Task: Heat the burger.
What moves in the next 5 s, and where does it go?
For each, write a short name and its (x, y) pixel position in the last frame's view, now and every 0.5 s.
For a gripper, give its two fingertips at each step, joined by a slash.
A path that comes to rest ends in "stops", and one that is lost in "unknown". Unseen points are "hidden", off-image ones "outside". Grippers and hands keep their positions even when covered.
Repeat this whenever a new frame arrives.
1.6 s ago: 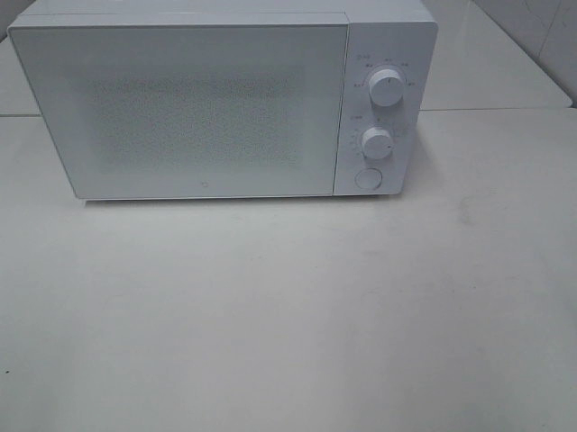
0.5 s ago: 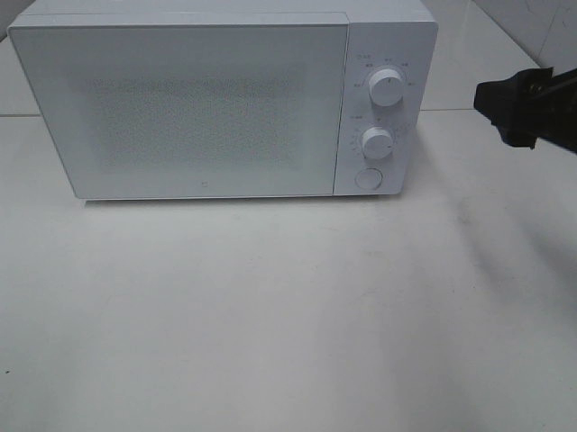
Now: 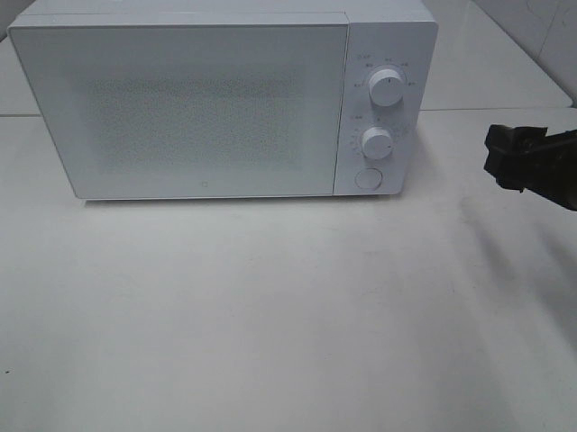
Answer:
right gripper: (488, 158)/(492, 133) (433, 181)/(436, 162) (392, 194)/(396, 180) (387, 182)/(393, 177) (401, 172)/(405, 179) (405, 189)/(405, 197) (393, 205)/(394, 214) (380, 194)/(381, 202) (371, 181)/(372, 189) (364, 174)/(365, 182) (365, 174)/(366, 182)

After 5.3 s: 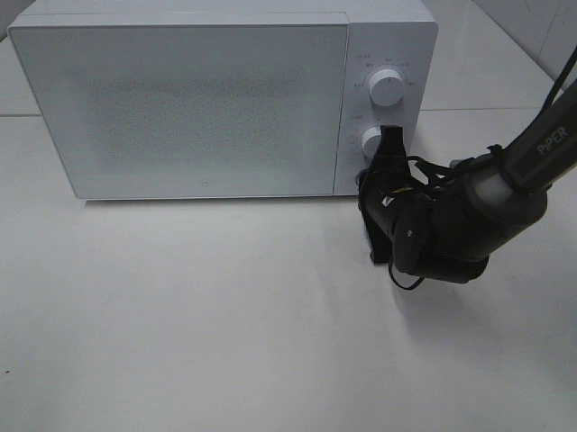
white microwave door: (185, 110) (185, 110) (166, 160) (137, 180) (109, 201) (97, 209) stops
right gripper: (364, 175)/(365, 183) (363, 173)/(364, 181) (362, 172)/(363, 180) (366, 169)/(367, 177) (370, 166)/(371, 174) (368, 178)/(370, 182) (363, 199)/(367, 198) (358, 221)/(363, 214) (380, 225)/(390, 218) (403, 229)/(412, 219) (415, 224)/(428, 208)

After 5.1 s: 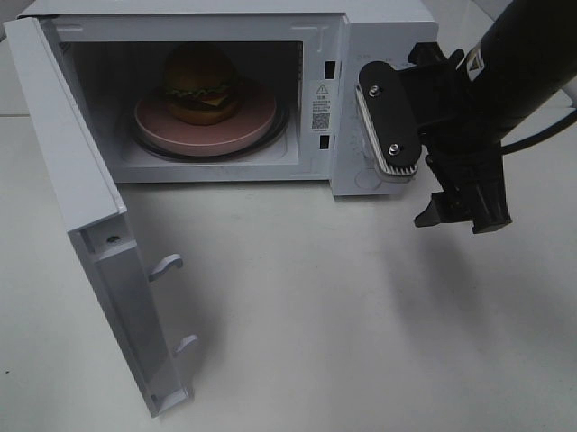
burger: (201, 85) (201, 85) (201, 85) (201, 85) (201, 85) (201, 85) (201, 85) (201, 85) (204, 82) (208, 81) (213, 85)
pink plate: (206, 117) (206, 117) (206, 117) (206, 117) (206, 117) (206, 117) (206, 117) (206, 116) (209, 115) (214, 115) (218, 119)
right gripper: (417, 223)/(431, 205) (357, 203)/(372, 189) (298, 184)/(314, 174) (269, 178)/(282, 166) (243, 175)/(253, 159) (227, 162)/(236, 143) (216, 149)/(225, 127) (223, 149)/(225, 137) (225, 148)/(227, 136) (234, 148)/(237, 137) (245, 152)/(247, 140)

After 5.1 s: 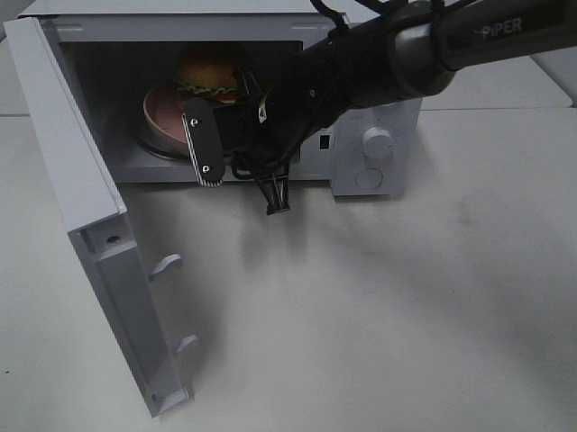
burger: (214, 85) (214, 102) (234, 114) (272, 114) (311, 124) (357, 136) (440, 135) (519, 133) (565, 133) hidden hidden
pink plate: (218, 120) (222, 140) (245, 157) (282, 162) (323, 179) (374, 193) (451, 192) (523, 185) (566, 179) (575, 212) hidden
right gripper: (246, 153)/(249, 141) (262, 174)/(264, 162) (294, 190)/(297, 179) (338, 197)/(341, 185) (390, 215)/(392, 203) (444, 238)/(446, 226) (520, 239)/(522, 226) (575, 233)/(575, 221) (575, 234)/(575, 221) (575, 270)/(575, 258) (575, 301)/(575, 288)

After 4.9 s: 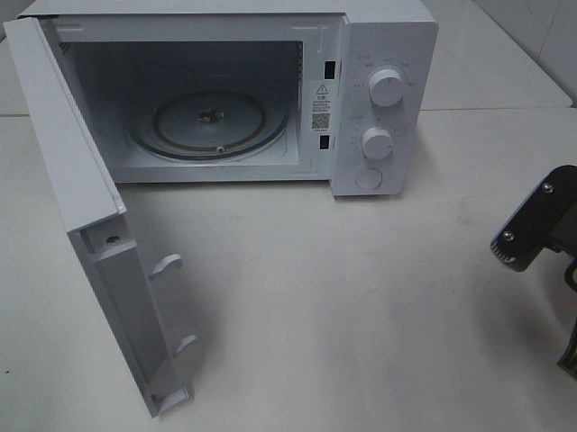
right gripper: (575, 301)/(575, 289) (575, 297)/(575, 284) (562, 308)/(568, 295) (540, 312)/(548, 299) (522, 317)/(543, 295) (476, 314)/(502, 294) (461, 308)/(475, 286) (460, 300)/(477, 270) outside outside outside

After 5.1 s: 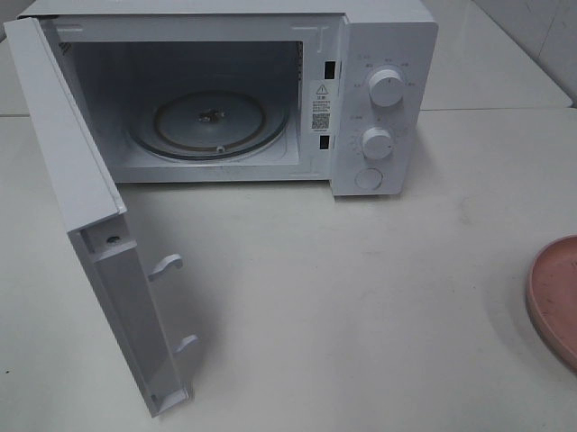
white microwave door: (97, 209) (97, 209) (97, 209) (97, 209) (97, 209) (97, 209) (97, 209) (97, 209) (97, 209) (103, 206) (126, 193)

